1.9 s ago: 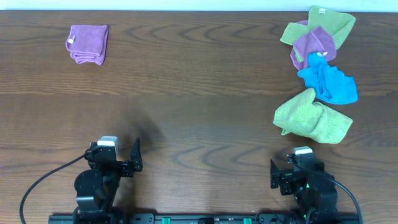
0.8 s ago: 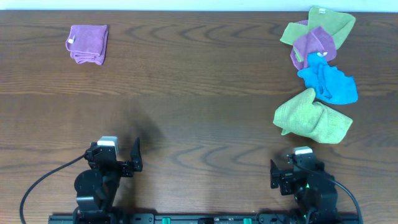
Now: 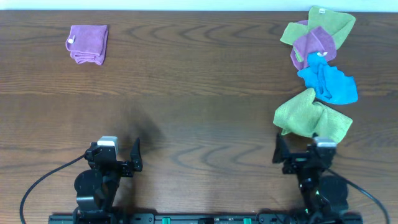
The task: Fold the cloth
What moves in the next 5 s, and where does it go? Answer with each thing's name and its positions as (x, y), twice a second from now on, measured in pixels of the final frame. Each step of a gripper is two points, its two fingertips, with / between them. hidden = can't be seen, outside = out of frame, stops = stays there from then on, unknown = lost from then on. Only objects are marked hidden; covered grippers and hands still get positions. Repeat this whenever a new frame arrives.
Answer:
light green cloth: (312, 118) (312, 118) (312, 118) (312, 117) (296, 81) (215, 64) (241, 98) (243, 99) (243, 99) (241, 100) (232, 104)
robot's right gripper: (280, 132)/(313, 133) (312, 123)/(334, 143) (297, 123)/(315, 143) (308, 123)/(314, 130) (293, 60)/(293, 60) (223, 42)/(228, 39) (219, 97)/(242, 95) (222, 111)/(226, 110) (219, 92)/(219, 92) (215, 99)/(215, 99) (204, 103)/(204, 103)

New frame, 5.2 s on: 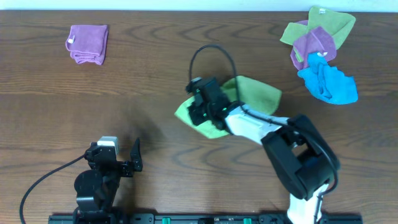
light green cloth: (228, 105) (216, 110) (210, 113) (210, 113) (222, 97) (235, 80) (227, 80) (206, 91) (190, 100) (189, 99) (188, 103)
robot's right gripper: (186, 111)/(186, 111) (163, 126)/(183, 111) (215, 87)/(242, 75) (243, 95)/(269, 91) (242, 97)/(254, 95) (245, 58)/(245, 58) (236, 33)/(236, 33) (174, 107)/(195, 86) (208, 122)/(225, 111) (204, 124)/(204, 124) (192, 155)/(192, 155)

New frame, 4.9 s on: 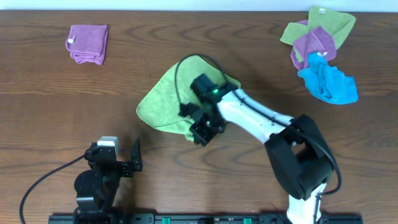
light green cloth: (188, 98) (187, 113) stops
robot's right gripper: (194, 145)/(194, 145) (187, 166)/(200, 151) (209, 123)/(226, 118) (221, 96)/(238, 96) (222, 93)/(240, 91) (218, 108)/(232, 108) (210, 108)/(223, 106) (220, 112)/(233, 110) (216, 114)/(225, 112) stops

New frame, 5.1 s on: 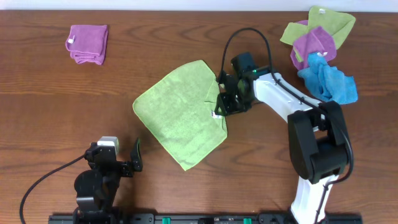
light green cloth: (184, 113) (185, 113) (192, 112) (193, 113) (193, 113) (193, 113) (192, 114) (185, 124) (189, 129) stops
robot's right gripper: (216, 112)/(223, 111) (219, 110)/(219, 110) (255, 112)/(256, 112) (249, 111)/(253, 111) (248, 98)/(248, 98) (245, 103)/(245, 103) (245, 113)/(245, 113) (228, 145)/(228, 145) (238, 160)/(238, 160) (219, 96)/(219, 96) (220, 87)/(237, 88)

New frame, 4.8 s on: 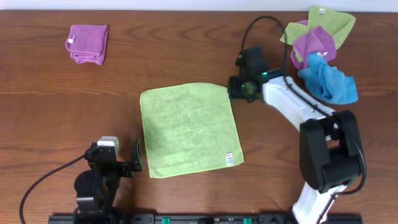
robot's left gripper: (108, 138)/(138, 139) (108, 138)/(138, 139) (108, 138)/(138, 139) (108, 138)/(138, 139) (108, 138)/(138, 139) (108, 138)/(138, 139) (119, 140)/(145, 139) (136, 146)/(145, 135) (128, 130)/(138, 123) (124, 102)/(143, 88) (148, 93)/(149, 92)
robot's right gripper: (227, 89)/(239, 90) (212, 94)/(228, 96) (206, 91)/(220, 93) (202, 70)/(212, 68) (240, 83)/(240, 83) (254, 132)/(254, 132) (248, 174)/(276, 163) (243, 172)/(270, 158) (240, 159)/(267, 143) (233, 135)/(260, 122) (242, 117)/(270, 108)

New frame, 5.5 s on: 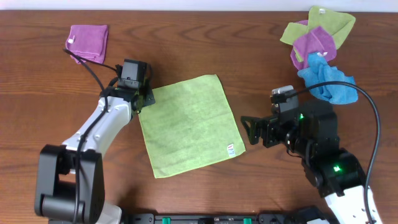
light green cloth: (188, 126) (188, 126) (188, 125) (188, 124) (188, 124) (183, 117) (180, 114) (178, 113) stops
robot's left gripper: (139, 96)/(139, 96) (141, 99)/(141, 99) (146, 80)/(146, 80) (141, 70)/(141, 70) (143, 103)/(143, 103) (145, 92)/(145, 92) (142, 84)/(142, 84) (125, 90)/(126, 90) (119, 124)/(120, 123) (124, 149)/(129, 145) (132, 149)/(137, 145)
robot's right gripper: (242, 118)/(270, 110) (241, 118)/(269, 110) (238, 119)/(265, 112) (237, 118)/(264, 112) (236, 119)/(263, 112) (235, 119)/(262, 113) (234, 120)/(261, 115) (233, 128)/(257, 123) (226, 141)/(244, 138) (222, 137)/(242, 133) (219, 140)/(236, 138)

